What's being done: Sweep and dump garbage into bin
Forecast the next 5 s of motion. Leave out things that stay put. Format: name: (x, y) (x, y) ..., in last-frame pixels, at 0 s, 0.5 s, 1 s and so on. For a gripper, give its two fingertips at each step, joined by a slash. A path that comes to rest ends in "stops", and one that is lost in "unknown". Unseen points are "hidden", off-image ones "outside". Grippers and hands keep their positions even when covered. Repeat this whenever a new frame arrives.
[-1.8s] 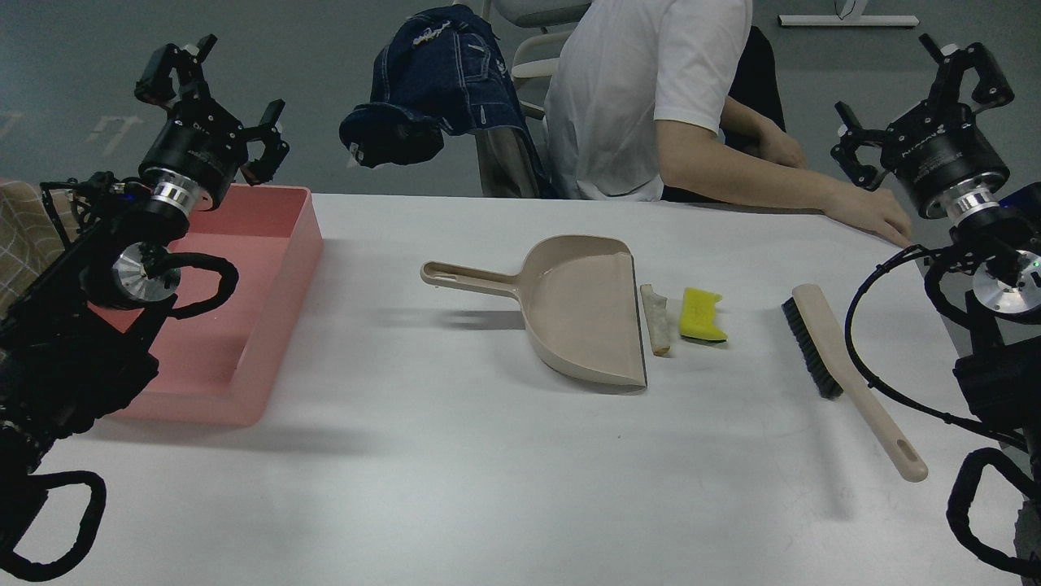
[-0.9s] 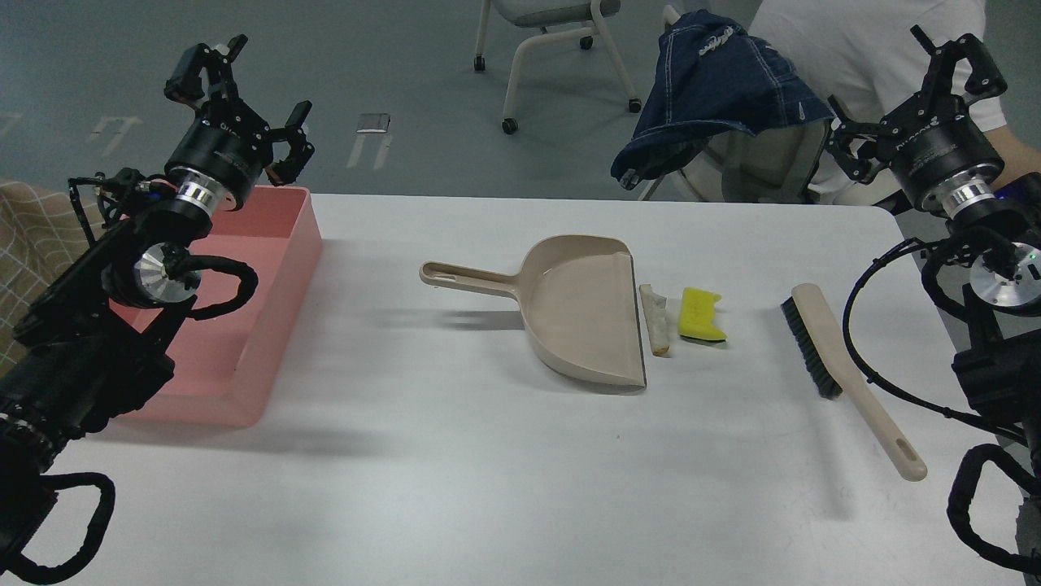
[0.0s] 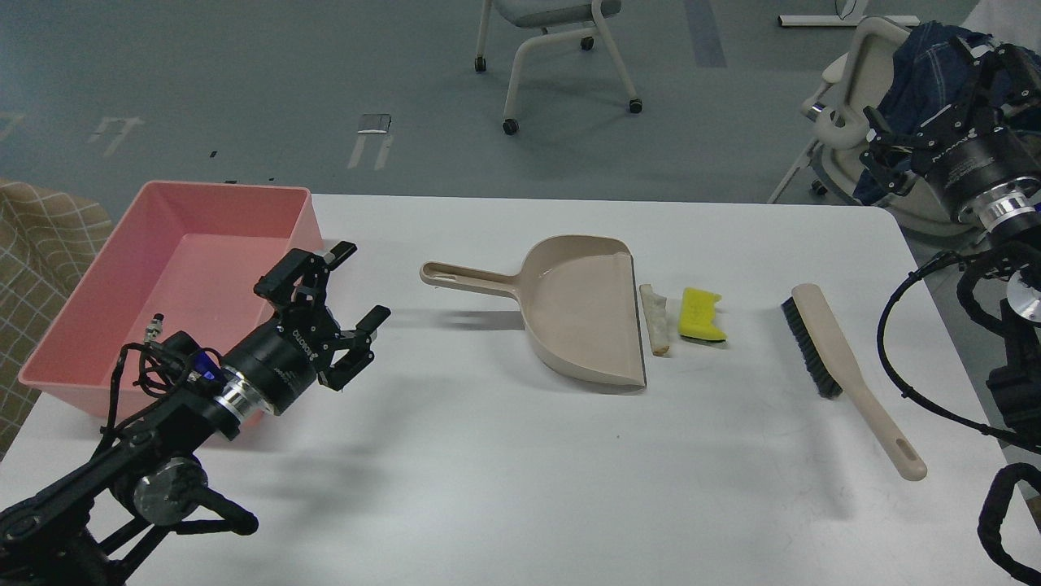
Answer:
beige dustpan: (566, 306) (566, 306) (566, 306) (566, 306) (574, 294) (585, 277) (573, 278) (563, 280) (567, 300) stops
beige hand brush: (843, 368) (843, 368) (843, 368) (843, 368) (843, 368) (843, 368) (843, 368) (843, 368) (843, 368) (843, 368) (816, 358)
yellow sponge piece: (701, 316) (701, 316) (701, 316) (701, 316) (711, 312) (725, 308) (725, 308) (725, 308) (725, 308) (725, 308) (704, 304)
bread slice piece: (656, 319) (656, 319) (656, 319) (656, 319) (669, 317) (688, 314) (688, 314) (688, 314) (688, 314) (688, 314) (668, 312)
robot's left gripper: (353, 251)/(384, 309) (435, 256)/(452, 311) (462, 258)/(469, 299) (478, 259)/(482, 300) (482, 263)/(483, 276) (495, 265)/(495, 269) (476, 244)/(475, 247) (477, 254)/(477, 256) (485, 273)/(485, 275) stops
robot's right gripper: (957, 39)/(875, 103) (963, 36)/(880, 101) (964, 39)/(881, 104) (963, 41)/(881, 106) (969, 47)/(886, 112) (982, 41)/(896, 107) (1009, 69)/(975, 145) (894, 231)/(947, 256) (850, 381)/(917, 388) (856, 418)/(874, 420) (866, 411)/(866, 411)

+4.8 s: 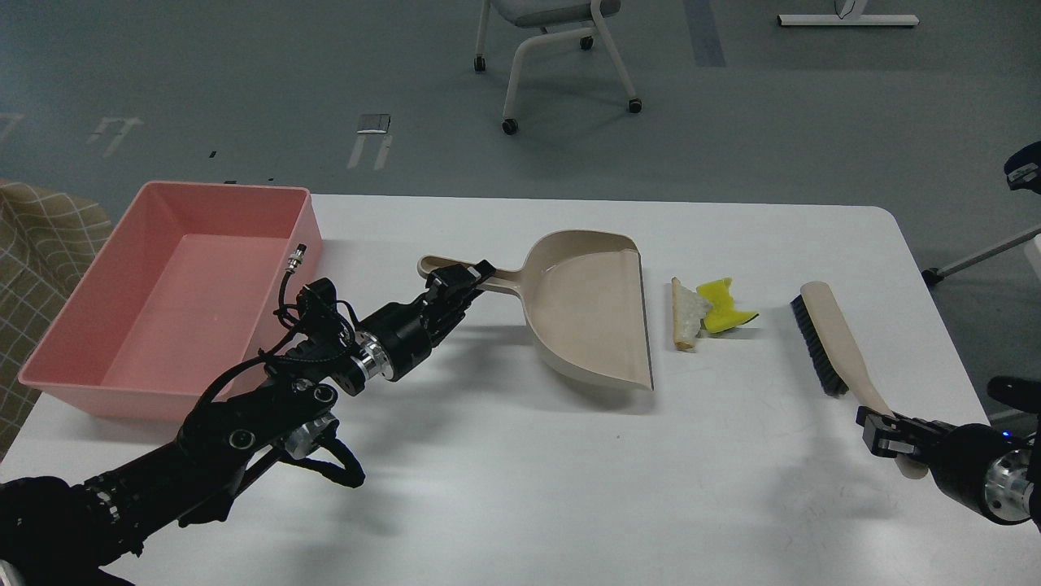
beige dustpan: (571, 304) (568, 310) (564, 316) (564, 309) (522, 241) (462, 179) (327, 150) (229, 189) (136, 227) (143, 208) (178, 155)
beige hand brush: (849, 366) (762, 345) (674, 325) (629, 298) (731, 312) (815, 324) (823, 325) (827, 319) (829, 312) (815, 305) (811, 303)
yellow sponge piece: (725, 308) (670, 298) (613, 289) (561, 279) (528, 216) (477, 160) (350, 134) (261, 177) (195, 232) (250, 290) (237, 332)
bread slice piece: (688, 314) (636, 309) (584, 305) (548, 303) (505, 238) (445, 180) (312, 157) (216, 192) (129, 224) (179, 234) (262, 277)
robot's left gripper: (488, 273)/(487, 275) (479, 278)/(479, 280) (488, 287)/(487, 290) (485, 277)/(484, 280) (467, 250)/(467, 253) (361, 152)/(362, 156) (211, 142)/(214, 150) (92, 165)/(94, 173) (0, 195)/outside (1, 147)/outside (33, 50)/(29, 56)
robot's right gripper: (866, 418)/(866, 418) (800, 397)/(800, 397) (692, 375)/(692, 375) (652, 351)/(652, 351) (771, 323)/(771, 323) (829, 372)/(829, 372) (837, 372)/(837, 372) (842, 364)/(842, 364) (840, 359)/(840, 359) (824, 354)/(824, 354) (822, 350)/(822, 350)

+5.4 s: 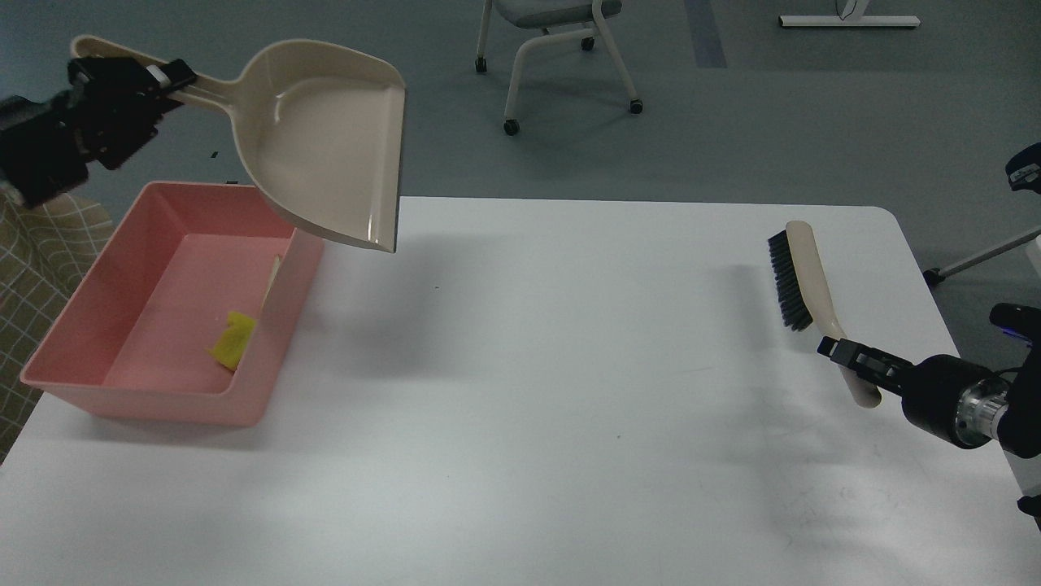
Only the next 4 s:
beige dustpan: (303, 135) (494, 259) (516, 314) (514, 326) stops
beige hand brush: (815, 303) (843, 314) (831, 343) (834, 355) (819, 360) (804, 365) stops
robot's left gripper: (183, 74)/(182, 81) (395, 216)/(394, 222) (433, 274)/(432, 282) (431, 275)/(424, 316) (399, 267)/(390, 310) (380, 249)/(371, 292) (323, 180)/(320, 228) (240, 31)/(268, 102) (172, 15)/(240, 79)
robot's right gripper: (826, 349)/(826, 349) (857, 362)/(857, 362) (850, 390)/(850, 390) (853, 404)/(853, 404) (836, 402)/(863, 410) (835, 391)/(875, 404) (877, 298)/(934, 321) (995, 77)/(975, 145) (1004, 0)/(929, 79)

